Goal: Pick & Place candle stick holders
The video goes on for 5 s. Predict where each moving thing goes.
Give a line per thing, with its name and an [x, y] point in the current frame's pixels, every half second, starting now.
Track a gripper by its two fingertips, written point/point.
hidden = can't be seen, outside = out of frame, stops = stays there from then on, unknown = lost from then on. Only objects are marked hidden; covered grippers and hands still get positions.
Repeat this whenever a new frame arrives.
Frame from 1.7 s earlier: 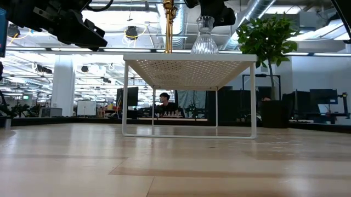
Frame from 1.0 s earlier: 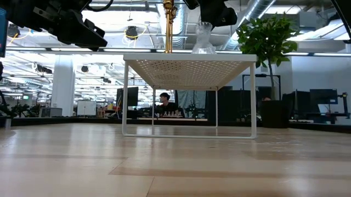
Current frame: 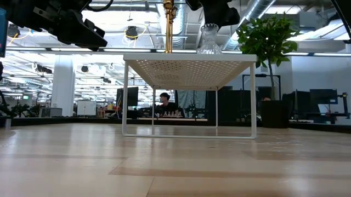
robot's right gripper: [210, 32]/[213, 36] [209, 31]/[212, 36] [214, 31]/[217, 36] [210, 18]/[214, 25] [211, 0]/[211, 1] outside outside outside [230, 44]/[230, 44] [223, 42]/[223, 42] [217, 46]/[217, 46]

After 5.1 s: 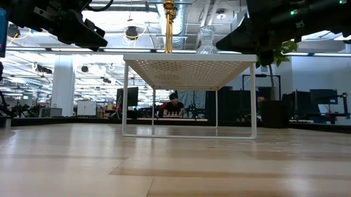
robot's left gripper: [105, 45]/[104, 45] [105, 45]/[104, 45] [106, 43]/[105, 43] [106, 43]/[105, 43] [106, 43]/[105, 43] [106, 43]/[105, 43] [106, 43]/[106, 42] [106, 42]/[106, 42] [107, 55]/[106, 55] [121, 50]/[121, 50] [89, 40]/[88, 40]
robot's right gripper: [217, 46]/[217, 46] [224, 33]/[224, 33] outside outside outside outside [290, 9]/[290, 9] [293, 30]/[293, 30] [294, 37]/[294, 37] stops

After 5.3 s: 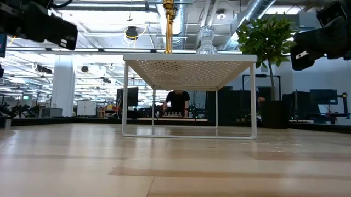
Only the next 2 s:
robot's left gripper: [78, 34]/[77, 34] [69, 65]/[68, 65] [67, 76]/[66, 76] [64, 89]/[63, 89] [61, 98]/[61, 97]

